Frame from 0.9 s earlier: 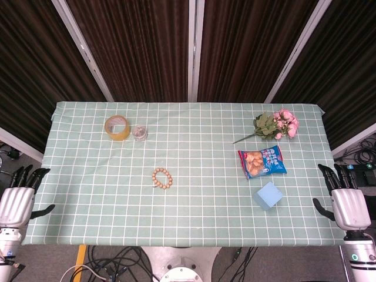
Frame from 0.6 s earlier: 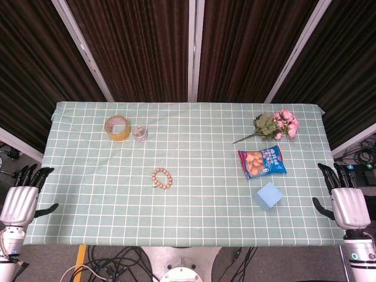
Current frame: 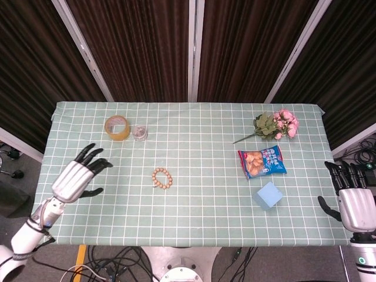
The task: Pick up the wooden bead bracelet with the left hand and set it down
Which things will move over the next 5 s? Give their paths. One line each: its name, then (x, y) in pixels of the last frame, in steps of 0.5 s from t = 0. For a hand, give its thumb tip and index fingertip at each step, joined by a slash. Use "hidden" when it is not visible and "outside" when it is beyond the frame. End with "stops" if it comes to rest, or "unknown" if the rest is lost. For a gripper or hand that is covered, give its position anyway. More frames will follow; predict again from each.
wooden bead bracelet: (162, 178) (162, 178) (162, 178) (163, 178) (163, 179) (161, 179) (156, 178) (155, 174) (147, 168) (142, 163) (136, 157)
left hand: (103, 189)/(113, 166) (142, 188)/(156, 170) (152, 188)/(166, 173) (154, 187)/(167, 175) (155, 186)/(165, 176) (157, 185)/(157, 179) (154, 179)/(156, 172) (153, 171)/(157, 172) (142, 156)/(153, 169) (142, 158)/(147, 176) (138, 155)/(139, 174)
right hand: (319, 197)/(325, 162) (322, 199)/(329, 164) (321, 198)/(328, 163) (321, 197)/(328, 162) (320, 196)/(328, 161) (322, 196)/(330, 161) stops

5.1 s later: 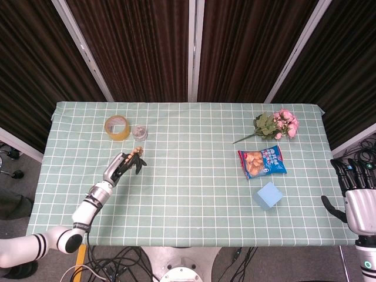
wooden bead bracelet: (135, 156) (137, 156) (142, 162) (140, 163) (140, 165) (140, 166) (140, 166) (145, 162) (145, 160) (146, 163) (150, 183)
left hand: (137, 155)/(137, 173) (140, 155)/(141, 172) (143, 154)/(142, 174) (142, 155)/(139, 175) (141, 156)/(139, 176) (140, 156)/(138, 176) (141, 156)/(140, 176) (144, 155)/(146, 174) (143, 154)/(146, 173) (144, 159)/(143, 176) (143, 176)/(142, 156)

